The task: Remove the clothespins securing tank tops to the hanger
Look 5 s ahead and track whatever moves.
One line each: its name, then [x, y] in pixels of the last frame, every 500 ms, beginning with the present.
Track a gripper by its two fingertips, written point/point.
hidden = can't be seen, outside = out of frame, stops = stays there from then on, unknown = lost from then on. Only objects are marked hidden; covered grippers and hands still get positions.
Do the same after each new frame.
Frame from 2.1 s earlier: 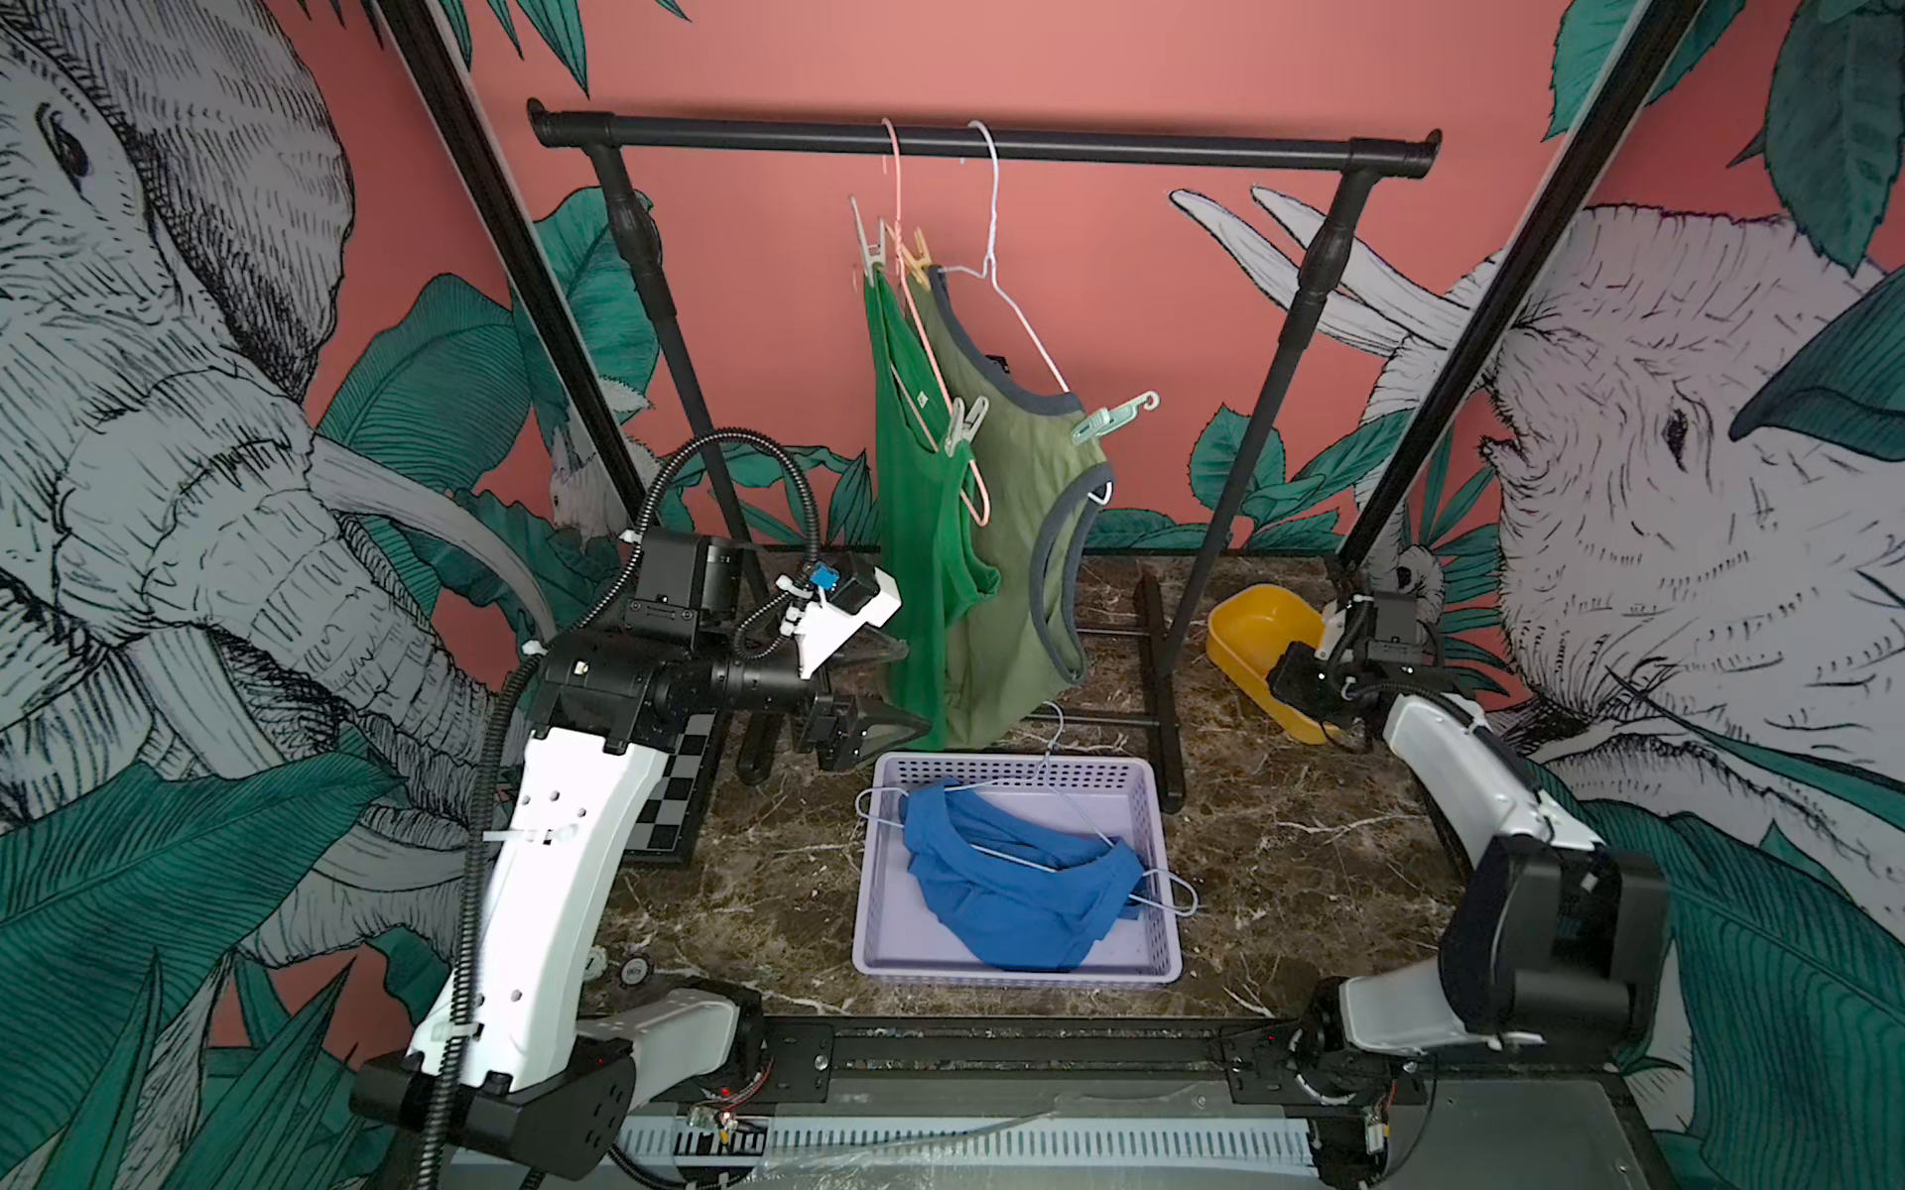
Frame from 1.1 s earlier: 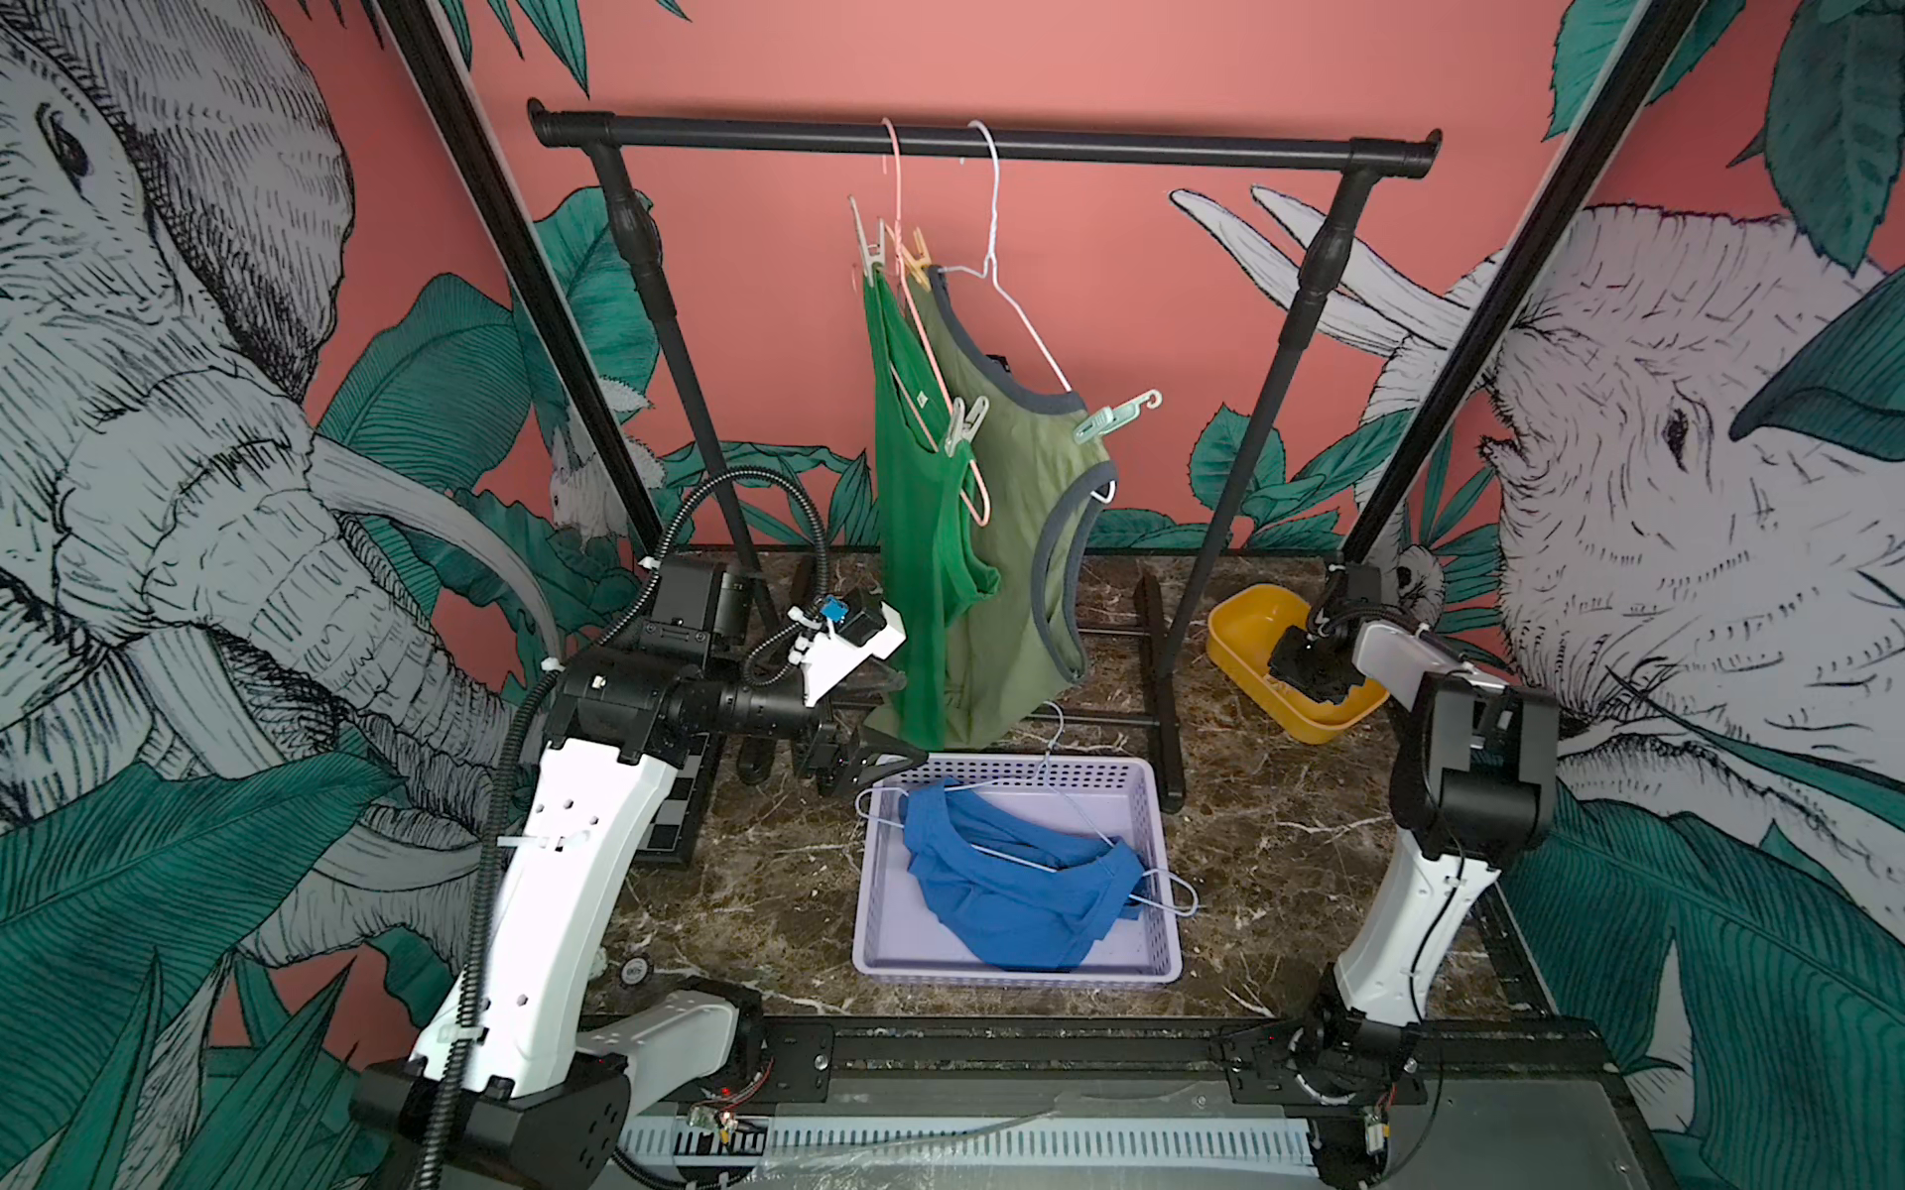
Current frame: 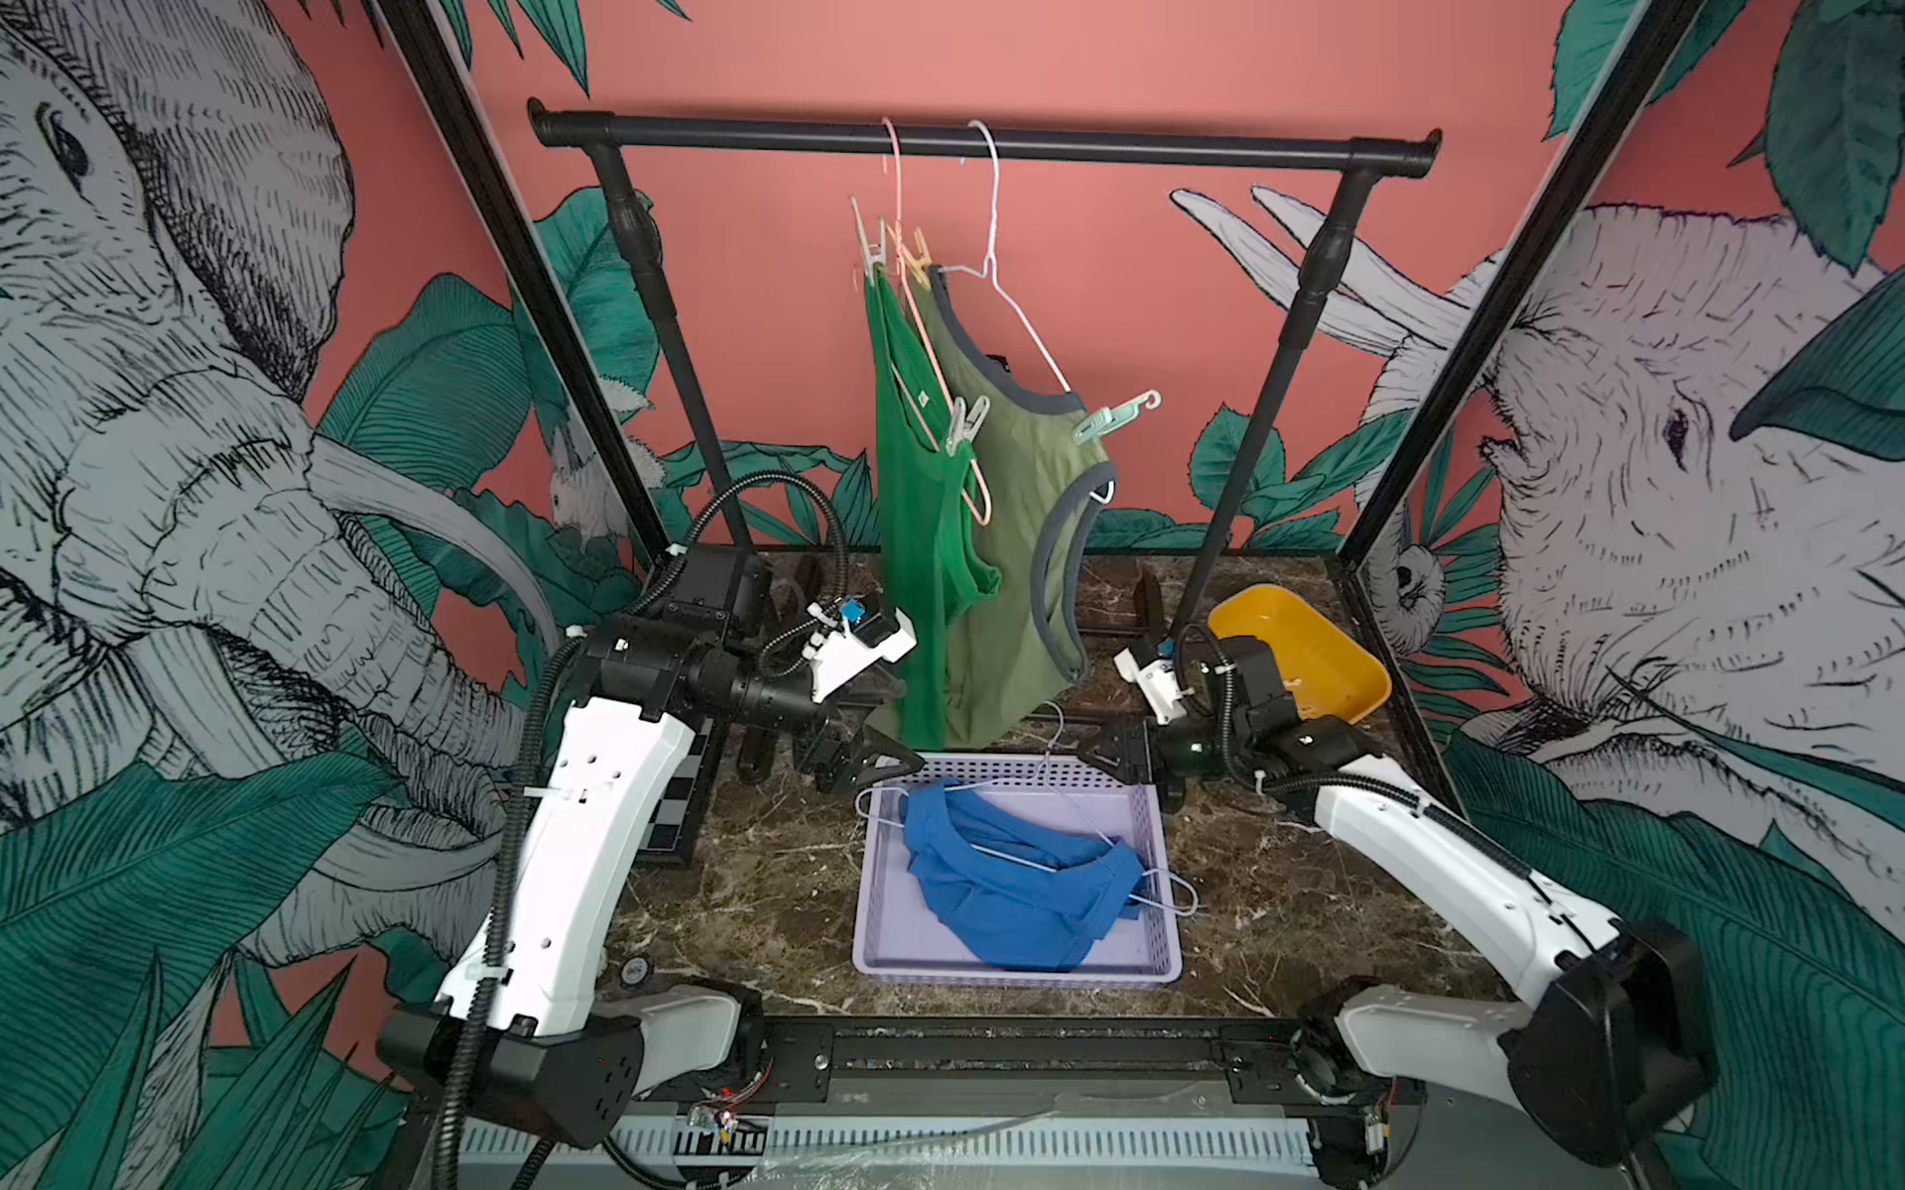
blue tank top: [1015, 878] [1015, 878] [1015, 878] [1014, 875] [1012, 868] [1008, 859] [1001, 852] [992, 847] stops
light blue wire hanger: [1033, 824] [1033, 824] [1033, 824] [1033, 823] [1045, 820] [1052, 809] [1036, 792] [1016, 779] [999, 774] [997, 778] [1001, 793]
left gripper: [905, 687]/[926, 765] [905, 690]/[926, 768] [905, 691]/[926, 765] [911, 707]/[926, 756] [921, 732]/[926, 745] [919, 736]/[922, 745] [912, 737]/[915, 748] [910, 740]/[913, 751] [916, 741]/[919, 750] [919, 733]/[922, 742] [907, 715]/[910, 724]
right gripper: [1083, 735]/[1077, 762] [1059, 765]/[1050, 792] [1046, 773]/[1039, 794] [1040, 780]/[1037, 791] [1054, 771]/[1052, 780] [1061, 760]/[1060, 769] [1047, 752]/[1045, 761] [1025, 743]/[1021, 752] [1000, 740]/[997, 749] [993, 748]/[990, 757] [991, 765]/[988, 774]

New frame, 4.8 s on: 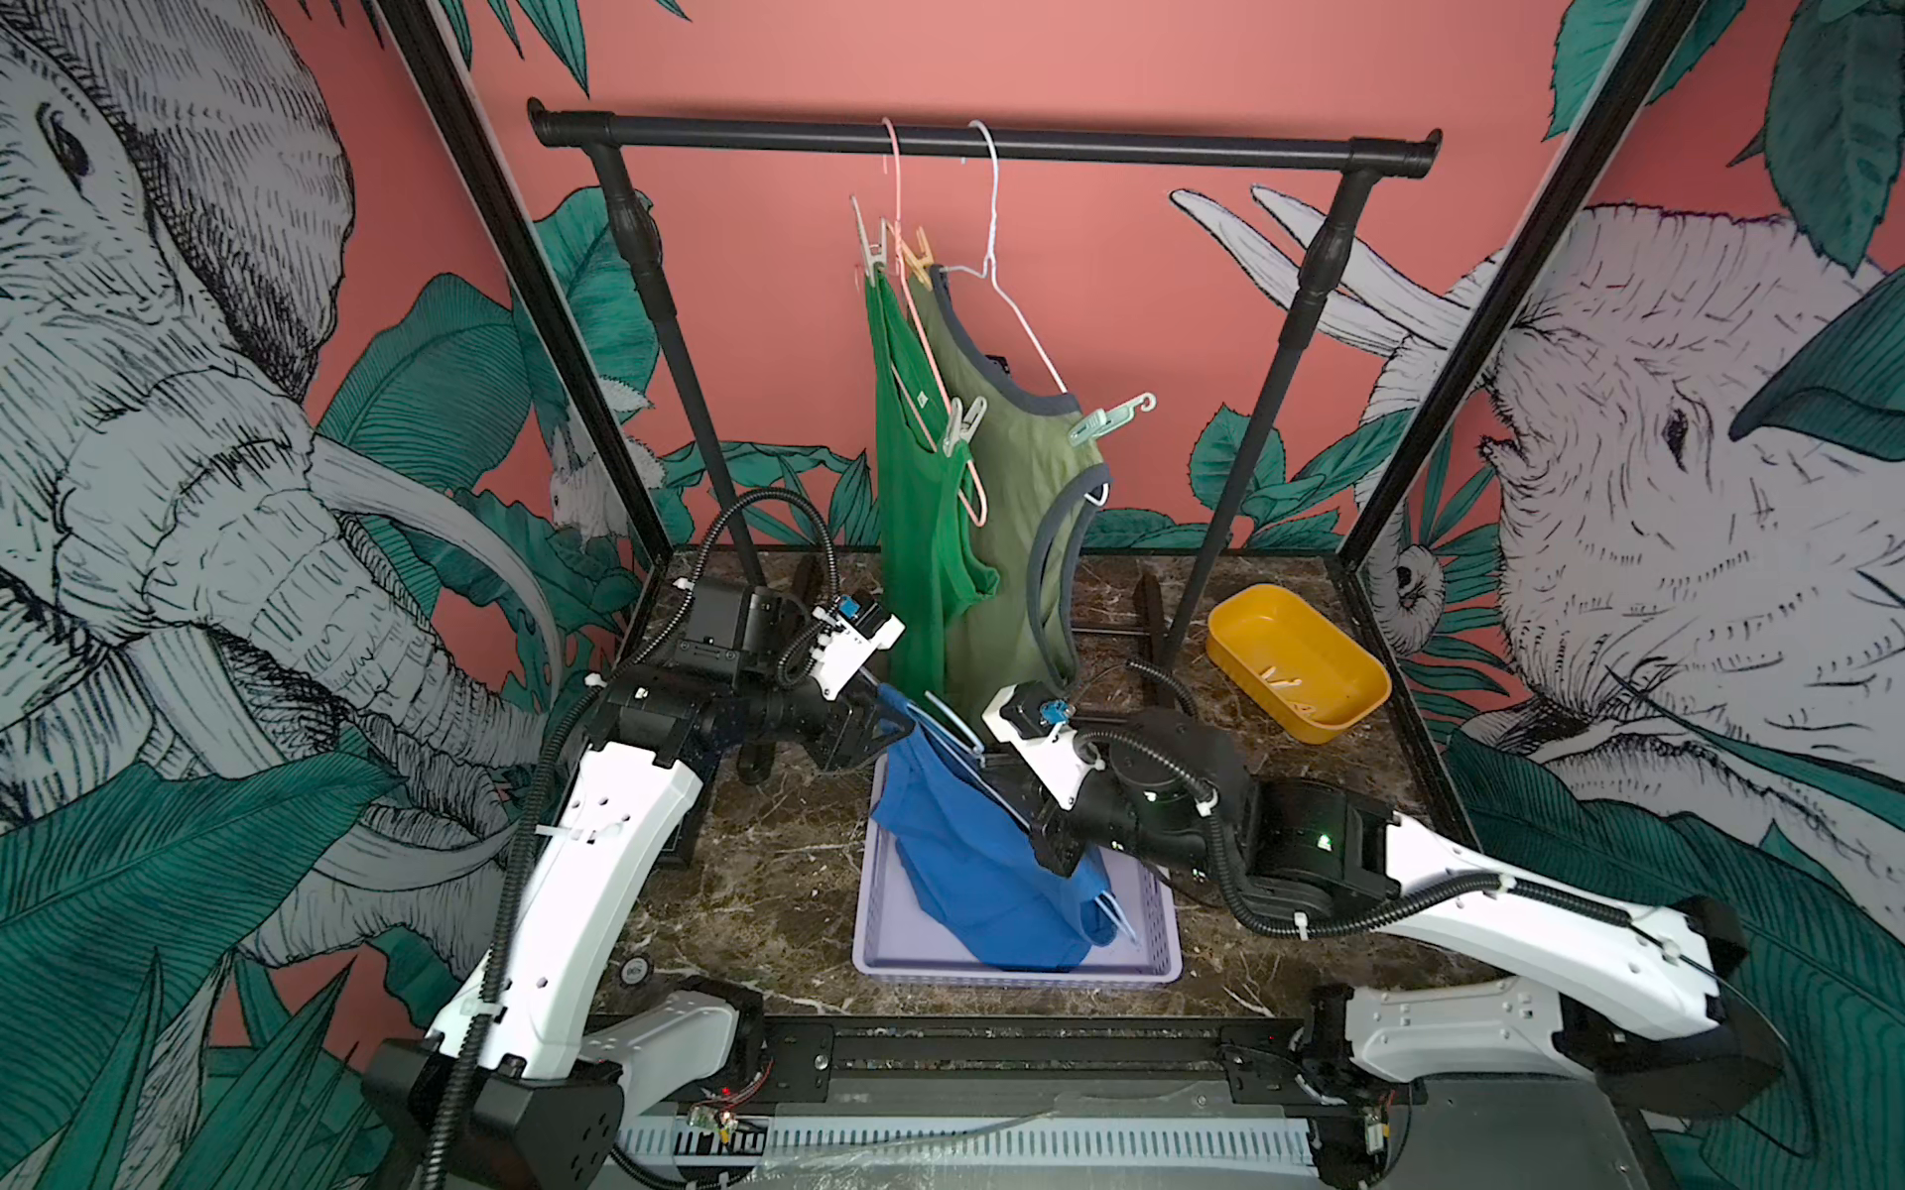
blue tank top: [982, 845] [984, 845] [985, 843] [991, 836] [988, 836] [988, 851] [992, 864] [998, 869] [1000, 869] [1003, 866] [1006, 884]
light blue wire hanger: [994, 791] [1011, 795] [1035, 801] [1081, 806] [1066, 800] [1027, 732] [969, 672] [932, 631] [902, 616] [869, 583] [878, 595]
left gripper: [911, 720]/[914, 729] [901, 707]/[905, 716] [890, 696]/[893, 704] [881, 687]/[884, 696] [881, 687]/[884, 696] [899, 714]/[902, 723] [919, 755]/[921, 764] [927, 779]/[927, 788] [935, 794]/[935, 803] [935, 806]/[935, 815] [941, 788]/[952, 848]
right gripper: [979, 765]/[976, 773] [1009, 766]/[1006, 775] [1050, 775]/[1047, 784] [1104, 788]/[1101, 797] [1092, 785]/[1089, 794] [1045, 717]/[1042, 726] [1000, 669]/[997, 678] [979, 645]/[976, 654] [947, 640]/[944, 649] [908, 610]/[905, 619] [920, 619]/[917, 628]

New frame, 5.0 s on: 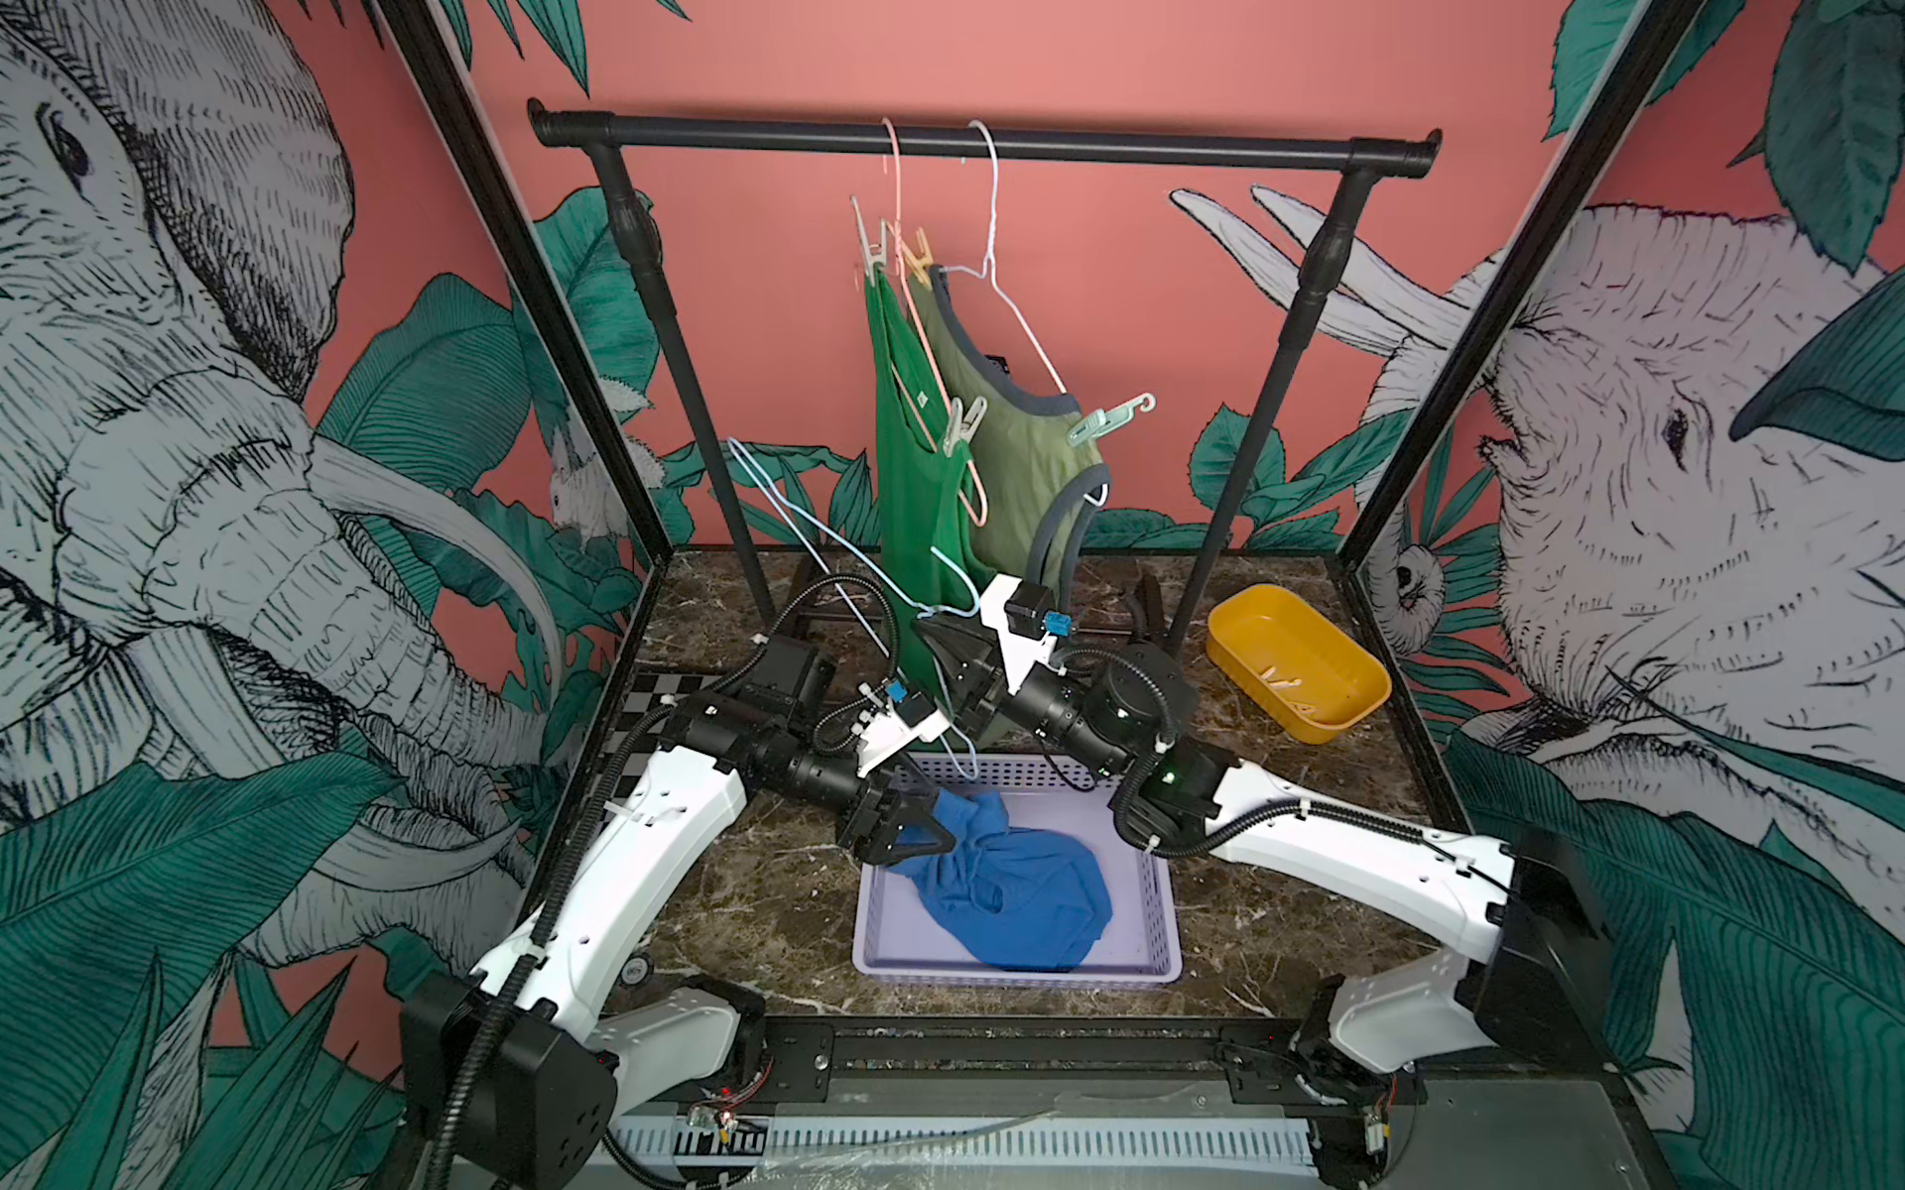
light blue wire hanger: [878, 595] [917, 601] [1146, 654] [1399, 634] [1306, 483] [1217, 357] [1200, 306] [1229, 271] [1220, 265] [1209, 274] [1209, 300]
left gripper: [941, 788]/[952, 848] [923, 747]/[929, 833] [896, 732]/[902, 839] [899, 729]/[905, 830] [904, 735]/[913, 835] [908, 741]/[920, 839] [917, 735]/[926, 830] [926, 726]/[935, 818] stops
right gripper: [920, 619]/[917, 628] [967, 625]/[964, 634] [1209, 669]/[1205, 681] [1429, 640]/[1423, 652] [1328, 479]/[1322, 491] [1232, 345]/[1226, 357] [1214, 297]/[1209, 309] [1238, 265]/[1232, 277] [1232, 259]/[1226, 271] [1220, 265]/[1214, 277] [1214, 271]/[1205, 280]

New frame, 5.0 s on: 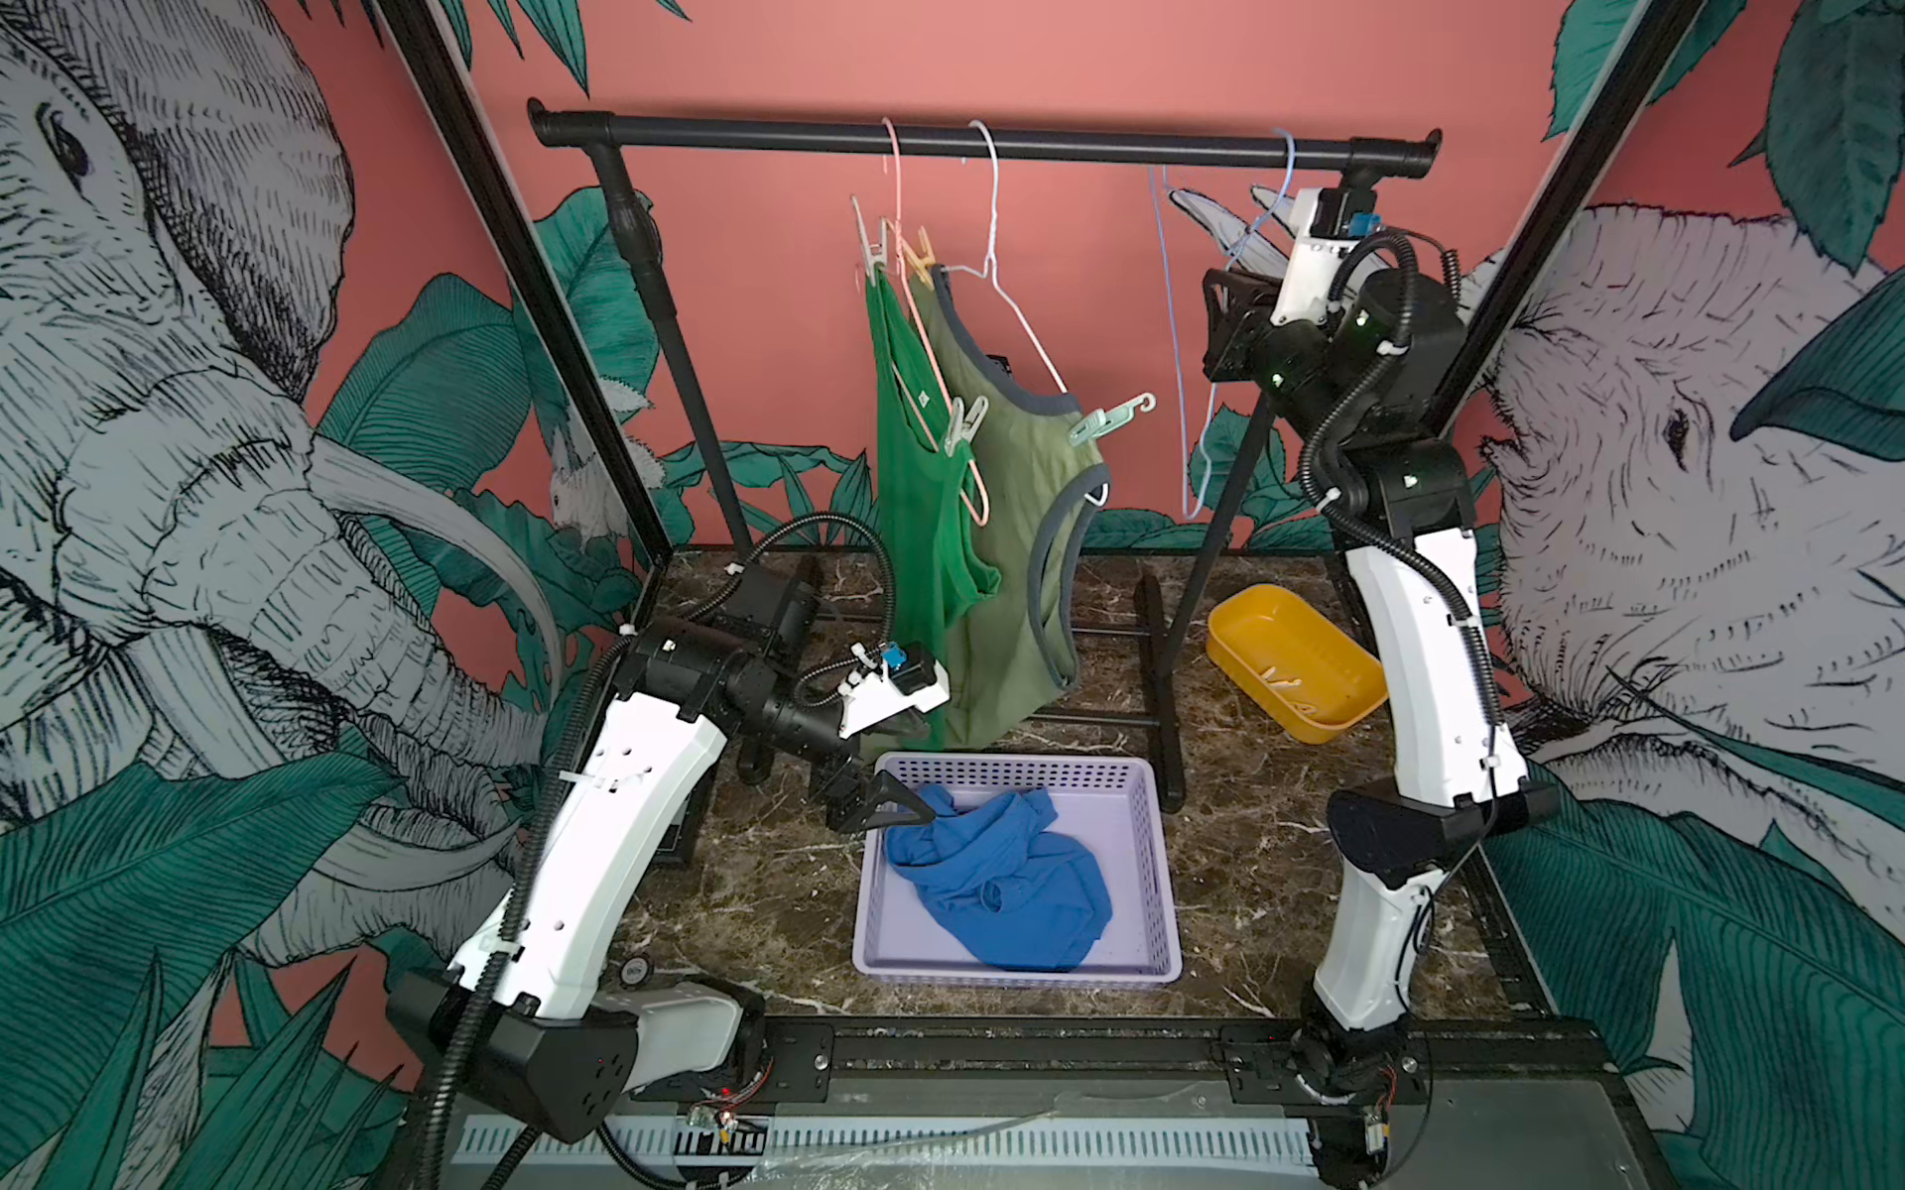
light blue wire hanger: [1209, 300] [1216, 335] [1207, 349] [1216, 348] stops
mint green clothespin: [1113, 416] [1113, 416] [1113, 416] [1113, 416] [1113, 416] [1113, 416] [1113, 416] [1107, 419] [1101, 411] [1118, 385] [1134, 360]
right gripper: [1214, 271]/[1205, 280] [1243, 273]/[1198, 280] [1294, 258]/[1235, 274] [1161, 351]/[1110, 374] [1169, 426]/[1121, 448] [1140, 447]/[1095, 464] [1105, 452]/[1067, 464] [1081, 455]/[1054, 467] [1060, 449]/[1051, 458] [1078, 422]/[1069, 431] [1095, 396]/[1086, 405]

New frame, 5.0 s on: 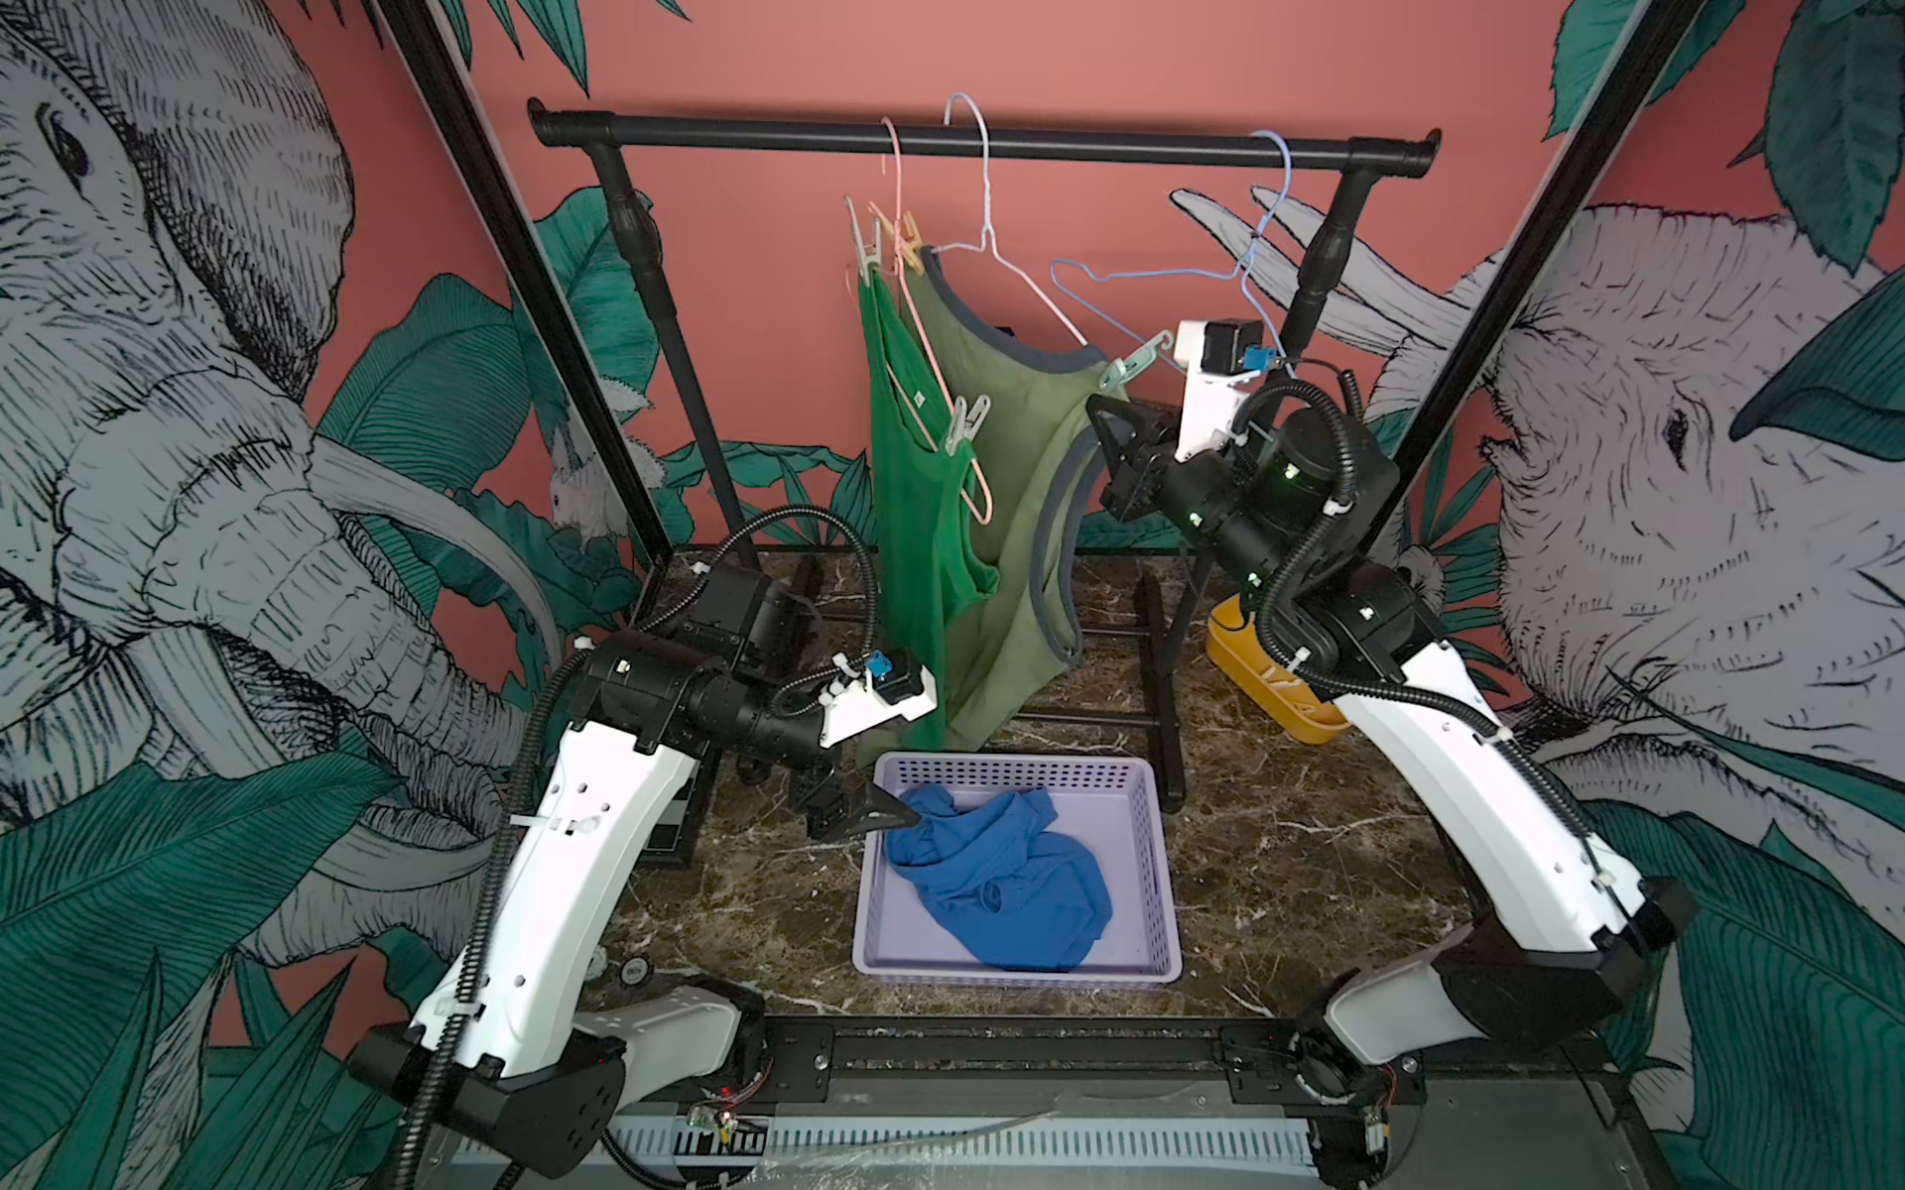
olive tank top with grey trim: [1003, 503] [1001, 492] [1031, 466] [1069, 458] [1077, 485] [1107, 485] [1188, 464] [1256, 458] [1325, 452] [1235, 535] [1143, 616]
white wire hanger: [1000, 297] [996, 280] [1039, 249] [1092, 239] [1107, 277] [1161, 274] [1265, 244] [1381, 205] [1497, 167] [1356, 271] [1223, 372]
mint green clothespin: [1134, 360] [1136, 347] [1182, 319] [1236, 312] [1265, 342] [1351, 363] [1530, 369] [1700, 394] [1869, 419] [1706, 452] [1545, 500]
orange clothespin: [902, 238] [889, 215] [932, 178] [989, 171] [997, 196] [1030, 190] [1075, 131] [1137, 70] [1200, 9] [1100, 138] [1009, 283]
left gripper: [911, 726]/[920, 818] [911, 724]/[920, 816] [911, 723]/[920, 815] [911, 719]/[920, 812] [908, 711]/[917, 803] [875, 711]/[884, 806] [866, 711]/[875, 809] [860, 715]/[872, 815] [854, 720]/[869, 821] [853, 715]/[850, 857] [845, 708]/[845, 878]
right gripper: [1095, 396]/[1086, 405] [1095, 381]/[1086, 390] [1133, 357]/[1124, 366] [1181, 356]/[1172, 365] [1205, 387]/[1197, 396] [1280, 405]/[1268, 414] [1417, 411]/[1402, 422] [1570, 422]/[1549, 437] [1723, 434]/[1697, 452] [1574, 481]/[1551, 497] [1432, 544]/[1414, 556]

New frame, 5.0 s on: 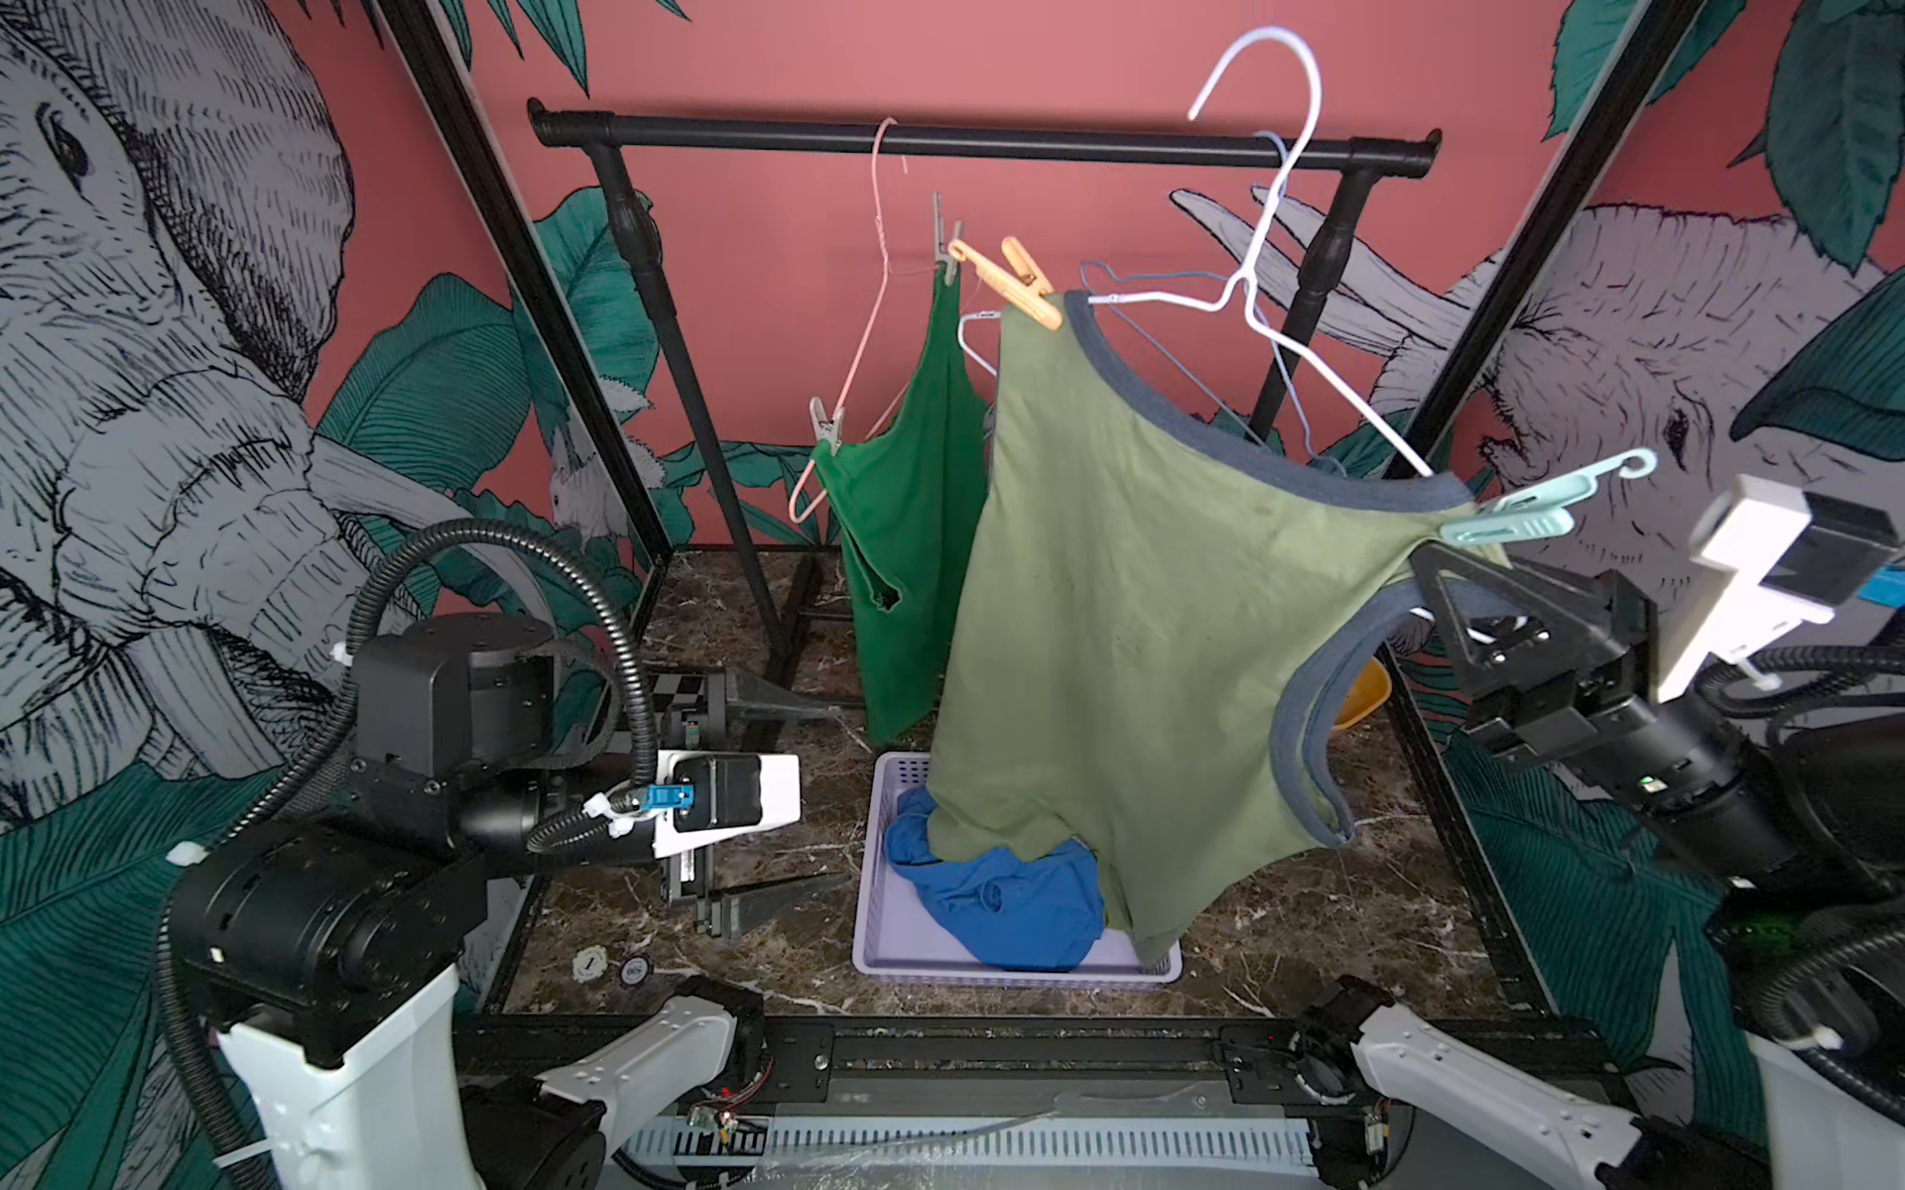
olive tank top with grey trim: [1143, 616] [1069, 705] [1036, 735] [1025, 748] [1012, 757] [997, 762] [992, 770] [986, 778] stops
white wire hanger: [1223, 372] [1036, 533] [976, 586] [960, 601] [942, 614] [923, 625] [923, 634] [923, 644] stops
mint green clothespin: [1545, 500] [1280, 568] [1202, 601] [1182, 608] [1164, 615] [1149, 622] [1139, 635] [1130, 649] [1132, 653] [1136, 656] [1165, 626]
orange clothespin: [1009, 283] [872, 491] [828, 574] [798, 598] [774, 617] [759, 628] [751, 639] [743, 649] stops
left gripper: [845, 708]/[845, 878] [866, 604]/[887, 759] [887, 535]/[920, 678] [907, 526]/[940, 641] [926, 536]/[949, 609] [941, 574]/[941, 586] [939, 584]/[939, 596] [938, 593]/[938, 605] stops
right gripper: [1432, 544]/[1414, 556] [1229, 616]/[1220, 628] [1164, 646]/[1158, 657] [1149, 655]/[1143, 665] [1134, 663]/[1128, 672] [1119, 669]/[1113, 678] [1131, 656]/[1115, 689] [1144, 642]/[1116, 700] [1142, 643]/[1118, 690] [1138, 648]/[1120, 675] [1158, 619]/[1146, 631]

